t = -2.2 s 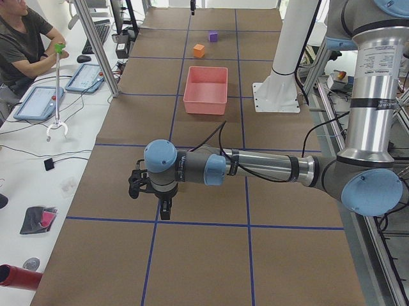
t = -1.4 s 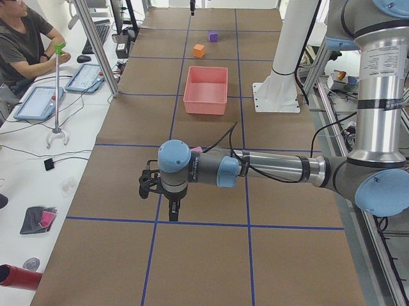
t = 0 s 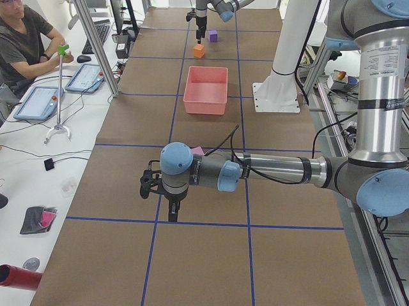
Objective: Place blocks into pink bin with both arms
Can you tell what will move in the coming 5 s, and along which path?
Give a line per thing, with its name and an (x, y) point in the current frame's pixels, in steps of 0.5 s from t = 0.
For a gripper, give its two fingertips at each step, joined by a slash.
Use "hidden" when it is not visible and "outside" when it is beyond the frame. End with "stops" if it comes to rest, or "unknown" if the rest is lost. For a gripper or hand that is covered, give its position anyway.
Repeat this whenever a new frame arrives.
orange block: (199, 51) (199, 51) (199, 51) (198, 52) (197, 54) (195, 57) (197, 64) (202, 73) (206, 82) (208, 84) (208, 84)
pink block: (197, 156) (197, 156) (197, 156) (197, 156) (197, 156) (197, 156) (197, 156) (197, 157) (197, 157) (194, 141) (193, 106)
green-handled reacher tool: (59, 95) (60, 95) (60, 95) (60, 95) (60, 95) (61, 94) (63, 94) (66, 94) (69, 94) (67, 94) (64, 93)
robot's left gripper: (174, 217)/(177, 193) (173, 216)/(176, 192) (172, 214)/(175, 191) (172, 201)/(175, 180) (181, 175)/(180, 158) (188, 161)/(185, 145) (190, 159)/(187, 144) (196, 159)/(191, 145) (201, 162)/(196, 149) (199, 155)/(196, 146) (194, 106)/(191, 98)
robot's right gripper: (200, 43)/(203, 38) (200, 49)/(204, 43) (200, 51)/(204, 45) (200, 53)/(203, 48) (193, 52)/(196, 49) (192, 56)/(197, 53) (203, 70)/(207, 66) (207, 77)/(211, 72) (207, 76)/(212, 70) (200, 67)/(206, 62) (196, 49)/(201, 43)

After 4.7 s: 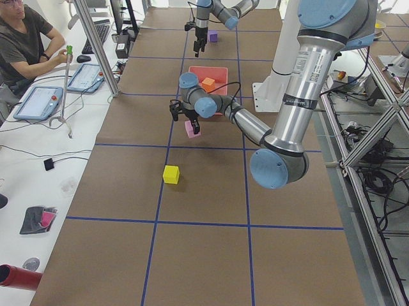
pink block: (192, 129) (193, 85) (197, 84) (200, 89) (202, 93) (201, 95) (199, 96) stops
purple block: (213, 36) (213, 36) (213, 36) (213, 36) (213, 36) (213, 36) (213, 36) (212, 37) (211, 38) (210, 38) (203, 41)
robot's left gripper: (196, 133)/(193, 125) (198, 88)/(194, 80) (207, 87)/(205, 81) (206, 94)/(204, 88) (206, 97)/(203, 91) (206, 97)/(202, 89) (205, 97)/(202, 89) (205, 97)/(201, 89) (200, 92)/(196, 82) (190, 99)/(190, 87) (170, 138)/(176, 126)
robot's right gripper: (197, 57)/(203, 52) (197, 43)/(200, 36) (200, 35)/(202, 28) (205, 32)/(207, 25) (210, 33)/(211, 26) (210, 35)/(209, 29) (211, 35)/(210, 29) (213, 35)/(211, 29) (212, 36)/(211, 32) (209, 37)/(208, 34) (199, 38)/(199, 35)

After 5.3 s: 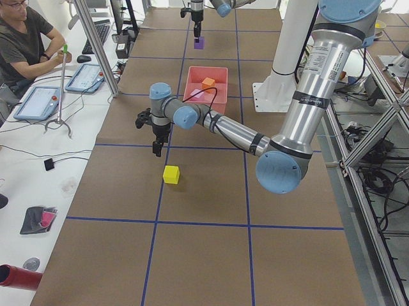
purple block: (199, 43) (204, 58) (208, 72) (211, 82) (211, 87) (211, 93) stops
yellow block: (171, 175) (171, 175) (171, 175) (171, 174) (172, 173) (172, 172) (181, 153) (194, 125) (207, 97) (213, 90) (216, 96)
robot's left gripper: (159, 155)/(166, 143) (155, 173)/(162, 159) (161, 177)/(166, 162) (163, 181)/(168, 166) (167, 178)/(171, 163) (167, 179)/(171, 166) (169, 157)/(171, 147) (181, 105)/(180, 96) (206, 87)/(204, 80) (215, 98)/(213, 92) (216, 102)/(214, 95)
robot's right gripper: (197, 42)/(199, 39) (202, 58)/(204, 55) (206, 72)/(208, 68) (209, 84)/(211, 79) (210, 91)/(212, 86) (210, 89)/(212, 82) (200, 63)/(204, 58) (195, 44)/(198, 39) (197, 39)/(198, 32) stops

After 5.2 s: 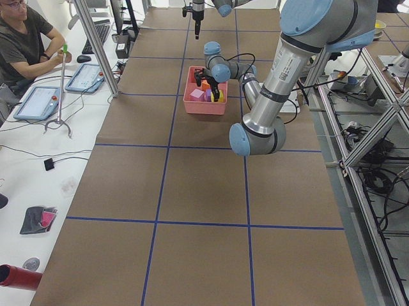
robot's left gripper: (216, 101)/(214, 95) (214, 94)/(211, 83) (202, 93)/(201, 80) (174, 136)/(181, 122) (156, 196)/(165, 176) (160, 211)/(167, 190) (159, 215)/(165, 192) (165, 224)/(171, 201) (166, 225)/(172, 201) (168, 222)/(173, 199) (174, 229)/(178, 205)
robot's right gripper: (197, 39)/(198, 32) (197, 38)/(198, 31) (194, 26)/(195, 20) (195, 12)/(195, 6) (197, 8)/(197, 2) stops

